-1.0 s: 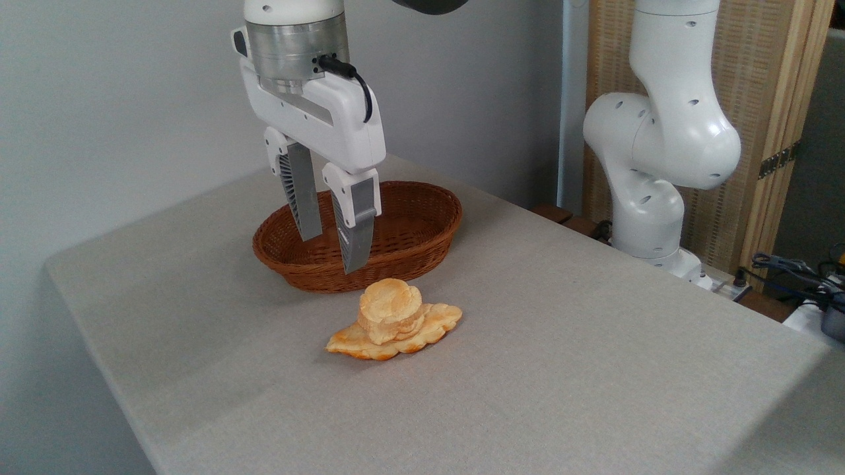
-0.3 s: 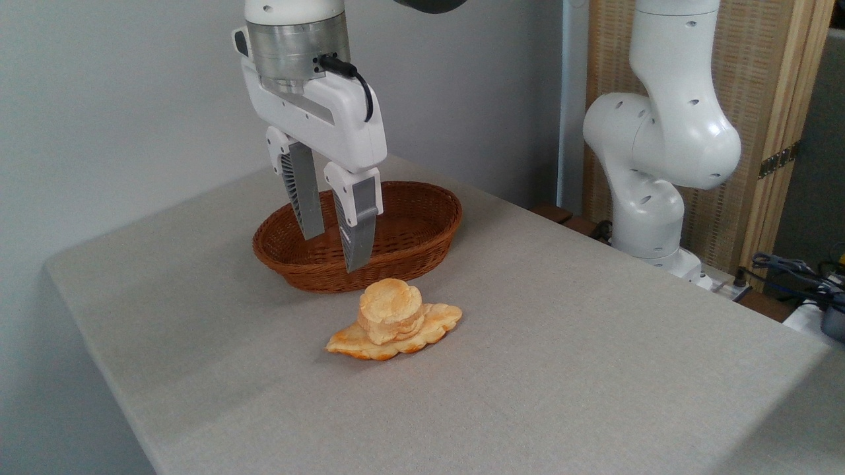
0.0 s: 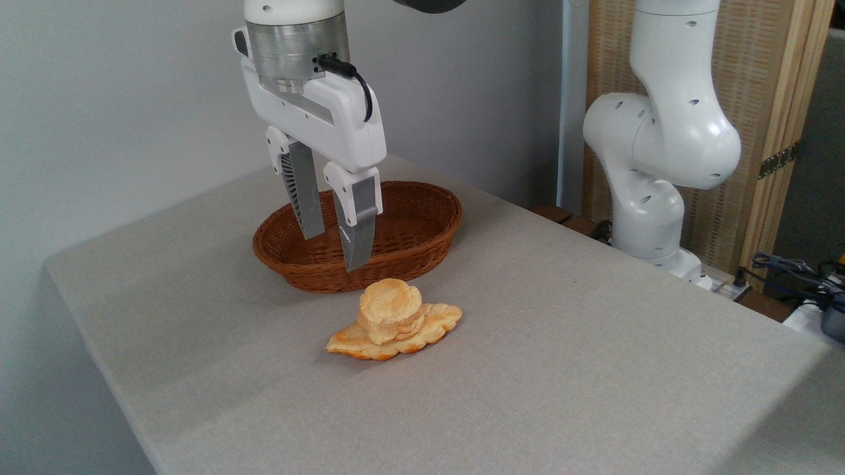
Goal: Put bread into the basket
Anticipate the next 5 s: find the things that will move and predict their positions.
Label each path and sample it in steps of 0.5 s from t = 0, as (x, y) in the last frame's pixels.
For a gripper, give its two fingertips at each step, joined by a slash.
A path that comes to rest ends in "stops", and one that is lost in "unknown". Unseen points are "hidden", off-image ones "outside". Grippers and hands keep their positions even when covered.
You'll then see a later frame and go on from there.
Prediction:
round bread bun: (391, 310) (391, 310) (391, 310) (391, 310) (391, 310) (391, 310) (389, 309) (384, 305) (380, 302) (369, 280) (355, 246)
robot gripper: (314, 236)/(358, 269) (334, 243)/(376, 275) (360, 270)/(397, 302) (369, 289)/(405, 321) (365, 286)/(405, 321) (364, 286)/(404, 322) (364, 288)/(400, 321) (364, 288)/(393, 317) (363, 288)/(387, 312) (356, 269)/(374, 290) (344, 237)/(357, 256)

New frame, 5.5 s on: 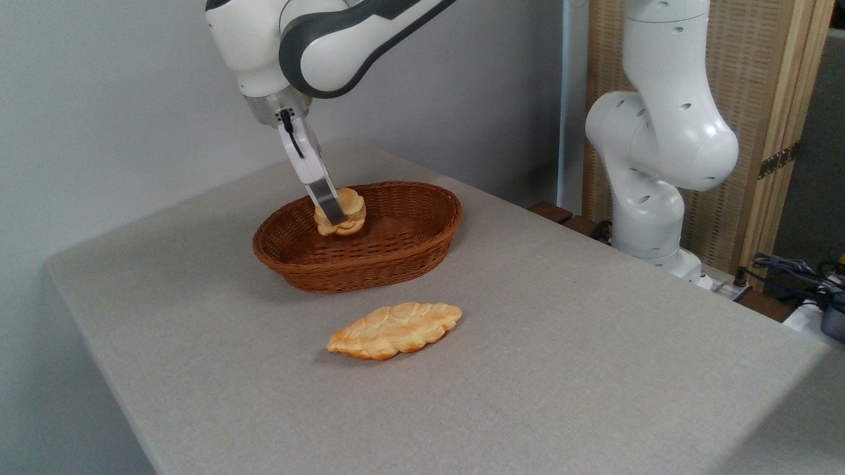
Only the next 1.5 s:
robot gripper: (333, 206)/(339, 222) (329, 202)/(337, 226) (296, 207)/(322, 240) (313, 245)/(355, 277)

